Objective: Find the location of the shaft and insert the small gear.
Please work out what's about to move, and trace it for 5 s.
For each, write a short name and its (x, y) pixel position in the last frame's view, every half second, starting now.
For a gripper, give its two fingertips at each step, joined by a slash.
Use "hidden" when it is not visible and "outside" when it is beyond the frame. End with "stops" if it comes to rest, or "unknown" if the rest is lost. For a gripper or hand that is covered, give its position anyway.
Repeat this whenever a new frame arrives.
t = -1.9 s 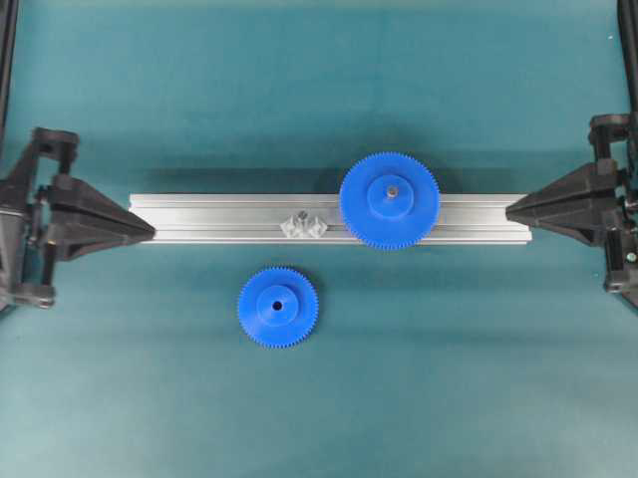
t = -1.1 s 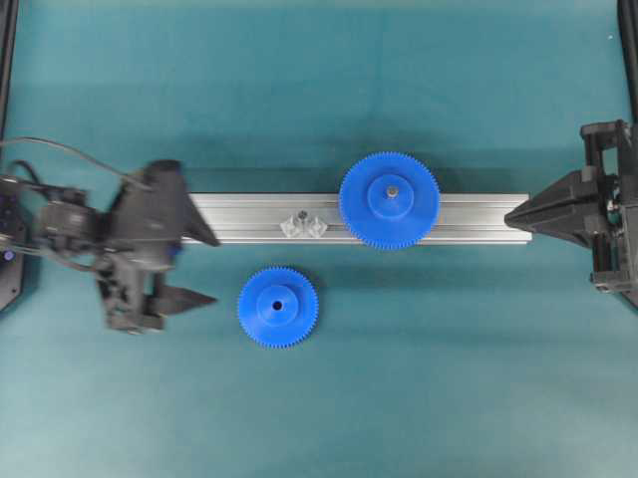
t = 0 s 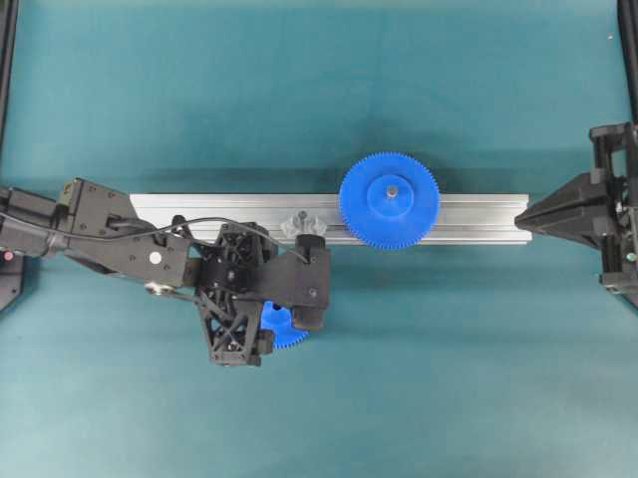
small blue gear: (278, 307) (278, 307) (278, 307) (272, 302) (280, 267) (288, 239) (299, 223) (304, 216) stops
robot's left gripper: (294, 282)/(289, 346) (301, 283)/(296, 346) (300, 284)/(295, 342) (296, 289)/(290, 335) (298, 254)/(290, 304) (307, 204)/(300, 256) (324, 191)/(319, 240) (329, 189)/(325, 237) (327, 189)/(323, 237) (332, 182)/(328, 242) (353, 158)/(350, 224)
robot's right gripper: (524, 219)/(523, 212) (525, 219)/(525, 213) (526, 220)/(526, 213) (527, 220)/(527, 214) (530, 218)/(530, 212) (530, 216)/(530, 210) (536, 212)/(536, 206) stops

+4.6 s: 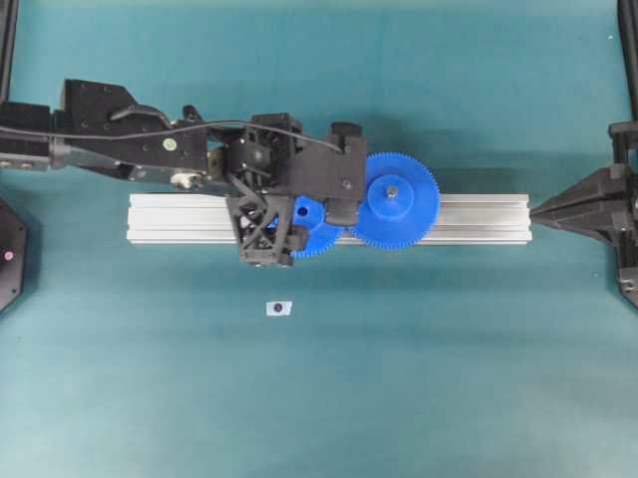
robot's left gripper: (333, 181)/(329, 242) (353, 154)/(350, 220) (334, 181)/(334, 191) (320, 206)/(320, 211) (323, 207)/(323, 212) (313, 191)/(313, 196) (287, 212)/(287, 218) (243, 198)/(243, 228) (235, 190)/(234, 245) (213, 195)/(208, 252) (206, 198)/(201, 255)

